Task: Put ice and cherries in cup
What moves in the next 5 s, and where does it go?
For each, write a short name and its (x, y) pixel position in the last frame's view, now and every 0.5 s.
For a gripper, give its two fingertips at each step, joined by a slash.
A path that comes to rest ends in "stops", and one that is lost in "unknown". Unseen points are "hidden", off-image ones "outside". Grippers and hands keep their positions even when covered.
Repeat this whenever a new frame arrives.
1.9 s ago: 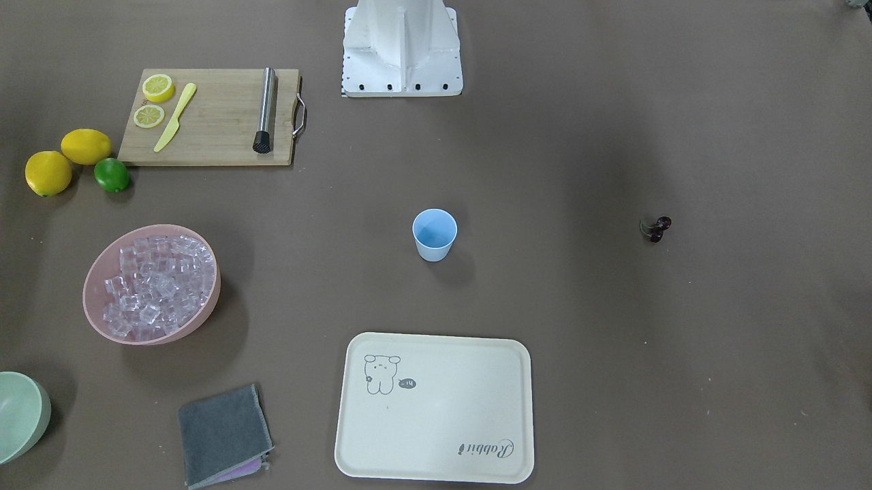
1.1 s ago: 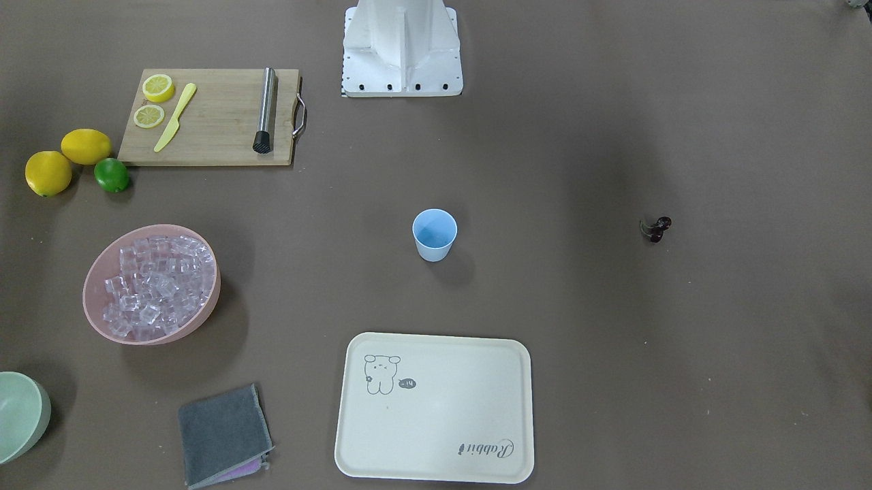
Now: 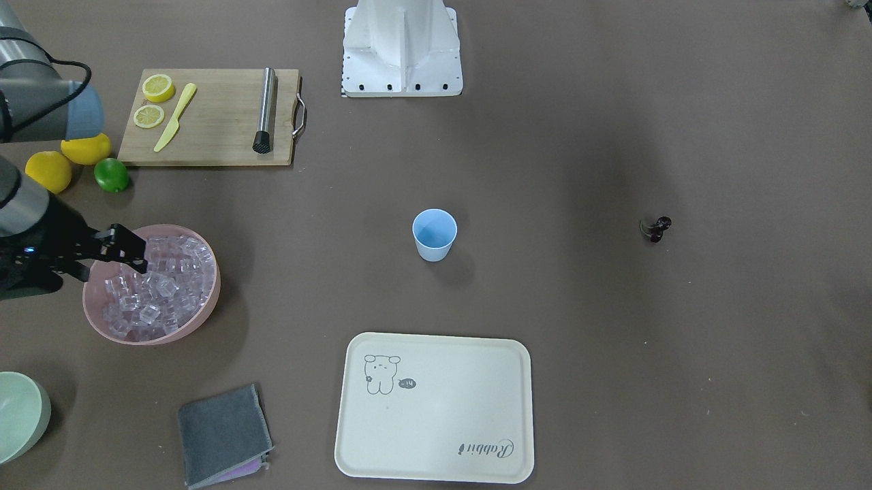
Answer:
clear ice cube: (163, 286) (163, 286) (163, 286) (161, 286) (196, 283) (336, 258) (401, 246) (415, 242) (428, 239) stops
robot's right gripper: (142, 267)/(89, 275) (178, 279)/(131, 283) (180, 282)/(140, 285) (175, 283)/(148, 285) (204, 286)/(176, 287) (354, 258)/(327, 256) (435, 232)/(409, 230) (449, 221)/(421, 220) (432, 230)/(380, 229) (275, 273)/(218, 277) (162, 307)/(99, 316)

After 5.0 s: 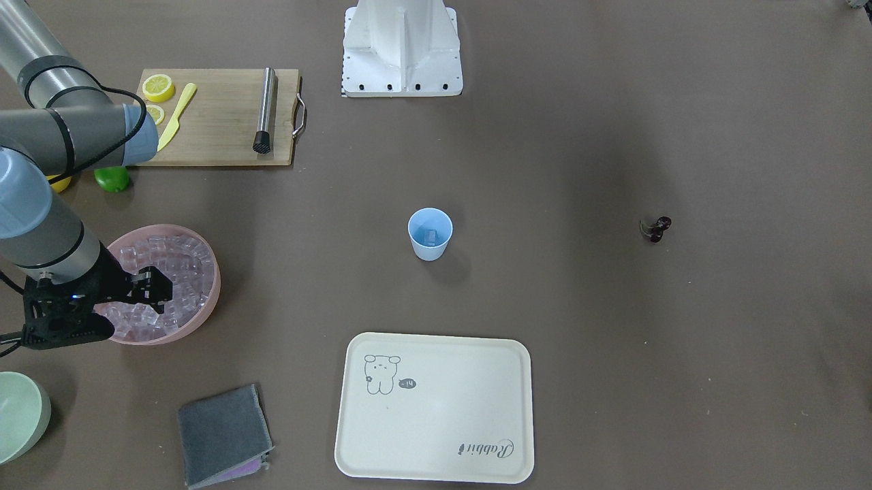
clear ice cube: (150, 313) (152, 312) (153, 312) (195, 298) (268, 272) (341, 247) (414, 216) (429, 218) (427, 232) stops
robot's left gripper: outside outside outside outside outside outside outside outside outside outside/(818, 248) (757, 266)/(704, 262)
robot's right gripper: (162, 307)/(99, 317) (167, 307)/(106, 317) (176, 304)/(131, 312) (164, 307)/(149, 310) (172, 301)/(157, 304) (334, 251)/(320, 252) (432, 212)/(419, 212) (441, 212)/(418, 212) (375, 240)/(321, 243) (103, 285)/(33, 296) outside

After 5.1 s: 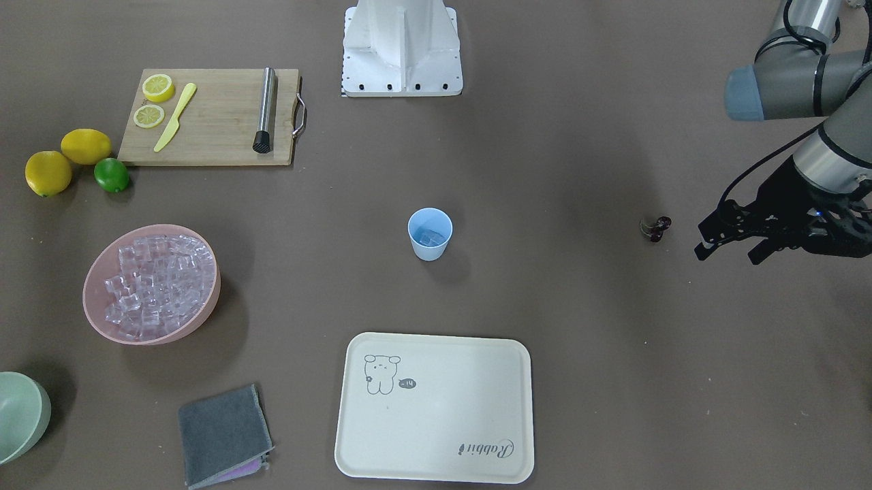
pair of dark cherries: (657, 229) (657, 229) (654, 230) (651, 230) (649, 231) (601, 244) (545, 254) (483, 242) (451, 237) (429, 234) (429, 234)
robot's left gripper: (748, 261)/(698, 257) (696, 241)/(651, 235) (686, 227)/(646, 220) (675, 224)/(641, 218) (658, 226)/(646, 224) (646, 230)/(636, 227) (557, 244)/(545, 242) (441, 207)/(429, 206) (435, 199)/(419, 197) (496, 213)/(448, 210) (713, 262)/(659, 259)

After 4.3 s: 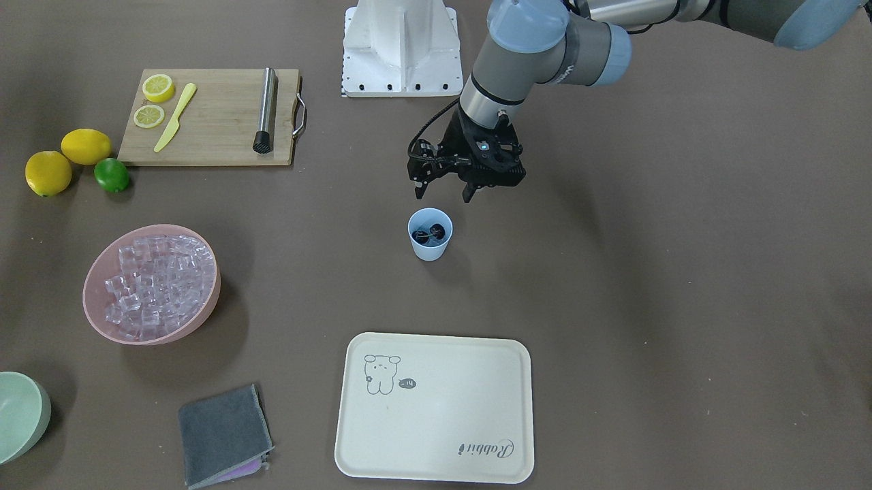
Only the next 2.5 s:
robot's left gripper: (461, 202)/(420, 198) (630, 252)/(577, 250) (861, 243)/(809, 237) outside outside outside

